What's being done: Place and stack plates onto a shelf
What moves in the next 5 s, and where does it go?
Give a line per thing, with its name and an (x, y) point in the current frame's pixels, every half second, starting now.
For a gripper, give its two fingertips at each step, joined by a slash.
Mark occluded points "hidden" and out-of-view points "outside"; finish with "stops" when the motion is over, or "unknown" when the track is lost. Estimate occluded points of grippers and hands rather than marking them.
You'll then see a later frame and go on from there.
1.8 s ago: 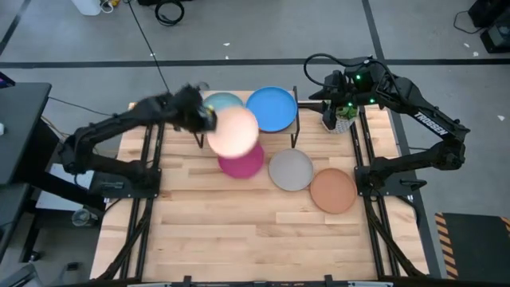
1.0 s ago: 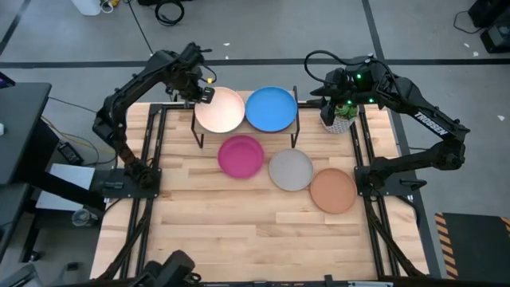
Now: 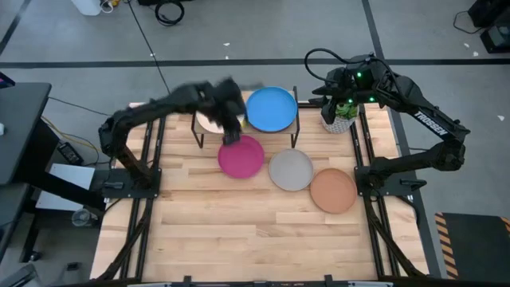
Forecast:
gray plate: (291, 170) (291, 170) (290, 169) (289, 168) (287, 166) (289, 165) (292, 164) (263, 136) (230, 105) (219, 111) (220, 110)
robot's left gripper: (241, 126)/(242, 131) (268, 164)/(269, 170) (283, 179)/(282, 184) (282, 181)/(280, 186) (280, 181)/(279, 182) (282, 184)/(281, 185) (286, 180)/(286, 180) (267, 151)/(267, 151) (229, 117)/(229, 117) (227, 125)/(227, 125) (228, 120)/(230, 125)
robot's right gripper: (309, 100)/(312, 93) (311, 105)/(314, 98) (318, 108)/(321, 102) (319, 108)/(322, 102) (319, 108)/(322, 102) (319, 109)/(322, 102) (319, 108)/(322, 101) (318, 91)/(322, 84) (314, 92)/(318, 85) stops

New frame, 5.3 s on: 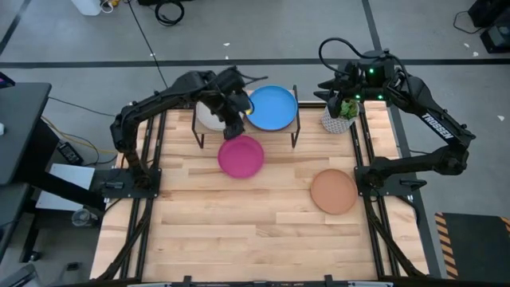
magenta plate: (241, 156) (241, 156) (241, 156) (241, 156) (249, 163) (269, 145) (278, 104) (273, 106) stops
robot's left gripper: (243, 125)/(244, 131) (251, 169)/(251, 175) (248, 174)/(249, 180) (246, 174)/(247, 180) (245, 180)/(245, 181) (271, 163)/(271, 163) (275, 109)/(275, 110) (276, 117)/(276, 120) (281, 115)/(283, 123) (264, 149)/(265, 157) (246, 177)/(246, 181)
robot's right gripper: (314, 93)/(317, 87) (315, 97)/(318, 91) (314, 101)/(317, 95) (314, 103)/(316, 96) (314, 103)/(316, 96) (315, 100)/(318, 93) (319, 93)/(323, 86) (319, 93)/(323, 86) (323, 121)/(325, 115) (324, 154)/(325, 147) (328, 174)/(329, 168)

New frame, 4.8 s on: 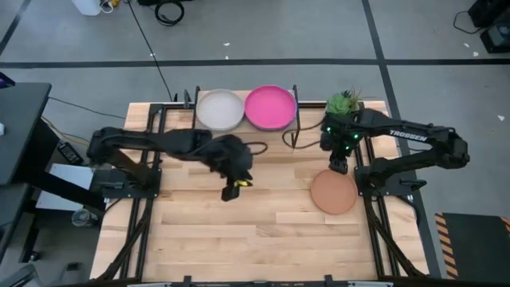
terracotta plate: (333, 191) (333, 191) (334, 192) (317, 202) (297, 200) (280, 196) (273, 194) (272, 189) (237, 148) (231, 132) (224, 116)
robot's left gripper: (253, 177)/(253, 182) (234, 174)/(234, 178) (220, 172)/(220, 176) (234, 187)/(234, 193) (255, 183)/(251, 197) (265, 186)/(260, 197) (264, 189)/(262, 193) (263, 190)/(262, 193) (236, 156)/(236, 159) (220, 120)/(221, 122) (221, 109)/(221, 111)
robot's right gripper: (328, 168)/(329, 162) (322, 176)/(321, 169) (321, 176)/(319, 172) (320, 184)/(320, 184) (302, 185)/(302, 185) (292, 185)/(292, 185) (283, 184)/(283, 184) (277, 173)/(278, 174) (293, 130)/(294, 129) (302, 123)/(303, 122) (300, 124)/(301, 123)

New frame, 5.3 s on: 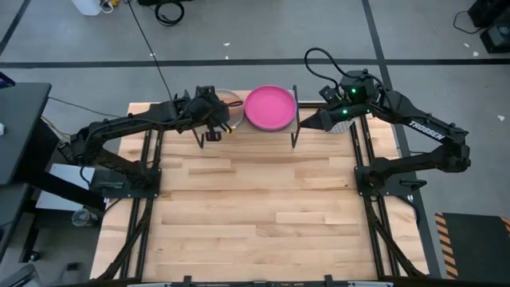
robot's left gripper: (224, 107)/(225, 112) (223, 114)/(226, 125) (226, 117)/(228, 123) (221, 122)/(222, 127) (204, 128)/(205, 133) (195, 136)/(195, 139) (193, 140)/(193, 143) (196, 151)/(196, 153) (196, 156)/(197, 159) stops
robot's right gripper: (299, 125)/(300, 124) (299, 125)/(300, 124) (302, 121)/(303, 119) (304, 121)/(304, 119) (309, 123)/(309, 122) (312, 126)/(311, 127) (316, 127)/(315, 127) (314, 129)/(314, 128) (312, 134)/(312, 134) stops

